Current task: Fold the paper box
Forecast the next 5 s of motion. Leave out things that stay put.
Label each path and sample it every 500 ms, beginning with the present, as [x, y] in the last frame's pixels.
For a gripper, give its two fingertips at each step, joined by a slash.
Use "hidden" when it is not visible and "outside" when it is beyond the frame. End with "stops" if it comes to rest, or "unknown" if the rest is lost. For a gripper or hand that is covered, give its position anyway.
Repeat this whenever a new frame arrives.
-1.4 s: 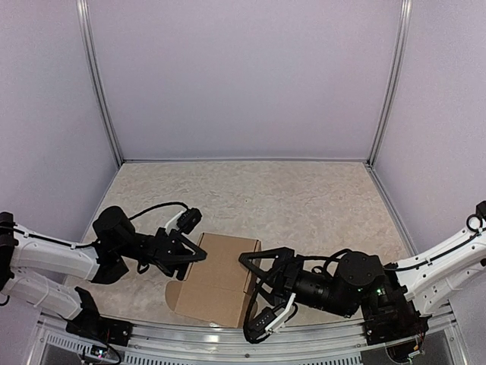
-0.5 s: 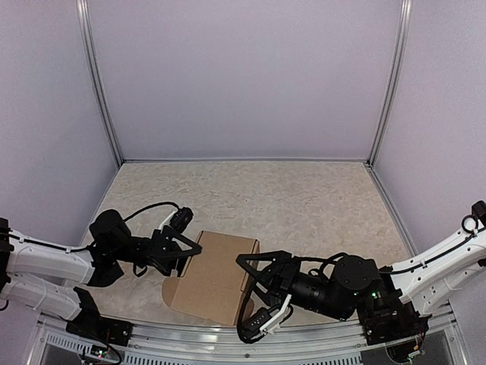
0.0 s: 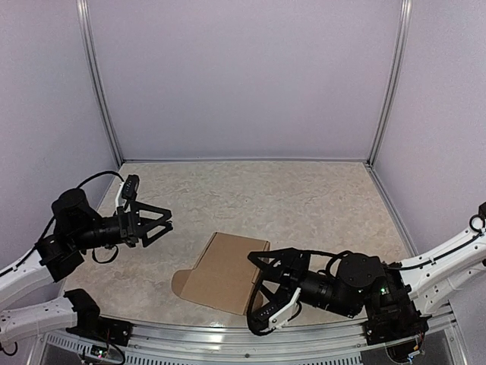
brown cardboard box: [226, 273] [227, 267] [229, 261] [230, 258] [229, 256] [228, 253] [224, 247] [223, 244] [225, 251] [227, 259] [229, 260]
robot's left gripper: [171, 225]/[170, 213] [152, 220]/[160, 216] [160, 221]/[172, 230] [173, 231]/[183, 240] [187, 237]/[193, 243] [193, 240]/[194, 240] [195, 233]/[195, 233] [200, 227]/[200, 227] [199, 238]/[199, 239] [203, 244]/[203, 244] [208, 243]/[208, 243]
robot's right gripper: [251, 275]/[250, 256] [252, 255]/[256, 229] [250, 270]/[250, 249] [250, 276]/[249, 257] [248, 275]/[248, 256] [248, 274]/[248, 255] [239, 272]/[243, 251] [234, 265]/[242, 247] [232, 274]/[241, 257] [235, 278]/[244, 262] [237, 278]/[247, 262]

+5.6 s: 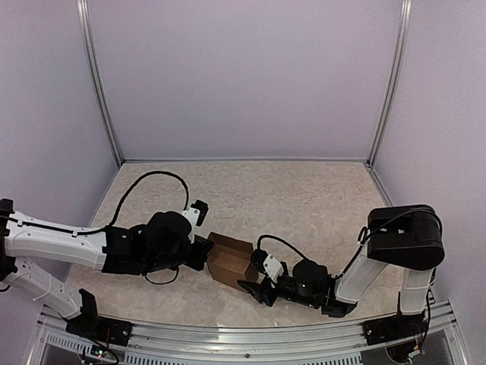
brown cardboard box: [232, 261] [234, 265] [240, 266] [248, 265] [251, 264] [249, 266] [248, 267] [242, 265] [234, 261] stops
robot's left gripper: [212, 246]/[212, 247] [212, 251]/[212, 251] [217, 253]/[217, 253] [226, 255]/[227, 255] [227, 256]/[227, 256] [222, 255]/[222, 255] [221, 255]/[221, 255] [218, 255]/[218, 255] [209, 252]/[209, 252] stops
robot's right gripper: [240, 280]/[251, 265] [241, 280]/[252, 265] [244, 280]/[256, 266] [250, 275]/[267, 257] [260, 271]/[281, 249] [272, 269]/[289, 243] [263, 269]/[272, 253] [262, 259]/[265, 255] [256, 253]/[256, 253] [250, 254]/[255, 250] [248, 247]/[252, 244]

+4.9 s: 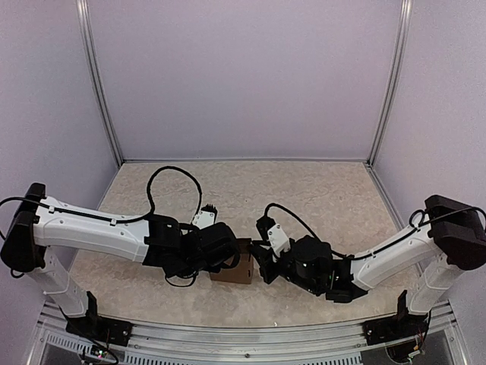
robot's right gripper: [248, 247]/[252, 244] [248, 246]/[253, 243] [252, 247]/[254, 246] [252, 247]/[254, 245] [254, 248]/[257, 247] [255, 251]/[260, 248] [258, 249]/[258, 249] [256, 249]/[256, 249] [254, 249]/[255, 248] [254, 244]/[254, 244] [250, 241]/[251, 241]

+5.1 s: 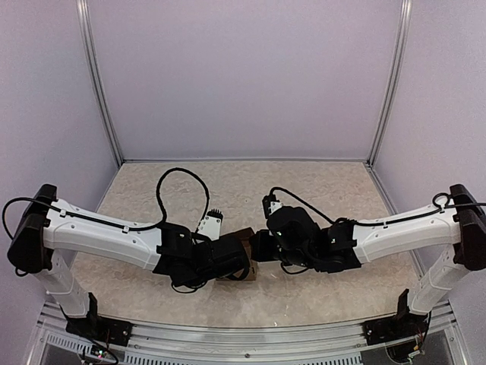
robot's left gripper: [210, 252]/[211, 252] [211, 252]/[211, 252] [213, 252]/[213, 252] [213, 252]/[213, 252] [211, 252]/[211, 252] [210, 252]/[210, 252] [211, 252]/[211, 252] [214, 253]/[214, 253] [216, 252]/[216, 252] [218, 252]/[218, 252] [213, 251]/[221, 253]
robot's right gripper: [250, 241]/[250, 241] [252, 243]/[252, 243] [254, 245]/[254, 245] [254, 248]/[255, 248] [252, 250]/[252, 250] [250, 251]/[251, 251] [245, 257]/[253, 255] [251, 251]/[263, 246] [256, 234]/[257, 234] [249, 240]/[249, 240] [246, 245]/[246, 245]

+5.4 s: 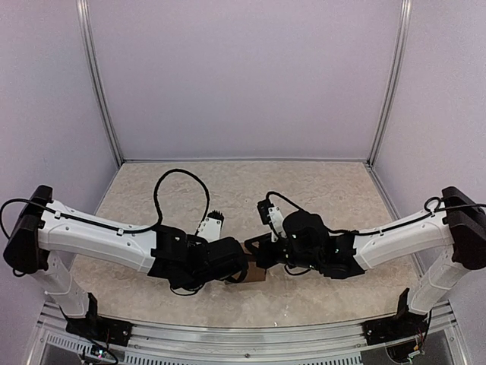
robot's left gripper: [202, 251]/[225, 257] [198, 255]/[230, 265] [200, 251]/[232, 262] [215, 244]/[215, 244] [233, 251]/[233, 251] [240, 261]/[240, 261] [240, 261]/[240, 261] [240, 262]/[240, 262] [231, 261]/[231, 261] [201, 234]/[201, 234] [176, 231]/[176, 231]
robot's right gripper: [247, 243]/[247, 243] [246, 242]/[246, 242] [246, 241]/[246, 241] [246, 238]/[246, 238] [253, 246]/[253, 246] [256, 247]/[256, 247] [260, 237]/[261, 237] [264, 246]/[264, 246] [260, 238]/[260, 238] [229, 253]/[229, 252] [214, 260]/[214, 260]

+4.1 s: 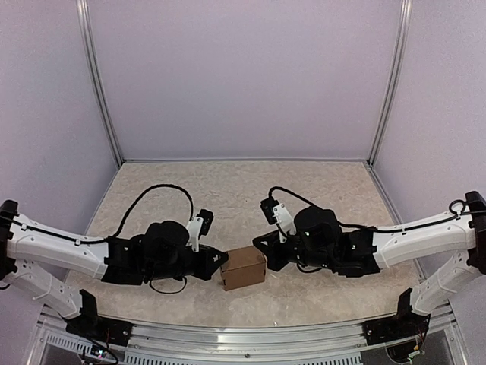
brown cardboard box: [243, 268] [243, 268] [242, 268] [242, 268] [242, 268] [242, 268] [243, 268] [236, 261] [234, 259] [226, 262] [217, 264]
robot's left gripper: [227, 257]/[227, 257] [189, 231]/[189, 231] [176, 232]/[176, 232] [178, 234]/[178, 234] [194, 228]/[194, 228] [220, 233]/[220, 233] [229, 245]/[229, 245] [222, 251]/[222, 251] [217, 250]/[217, 250] [224, 247]/[224, 247] [235, 245]/[235, 245]
robot's right gripper: [254, 242]/[254, 242] [222, 253]/[222, 253] [212, 265]/[212, 265] [218, 262]/[218, 262] [244, 254]/[244, 253] [268, 276]/[268, 276] [261, 275]/[261, 275] [253, 260]/[253, 260] [249, 264]/[249, 264] [240, 270]/[240, 270] [247, 262]/[247, 262]

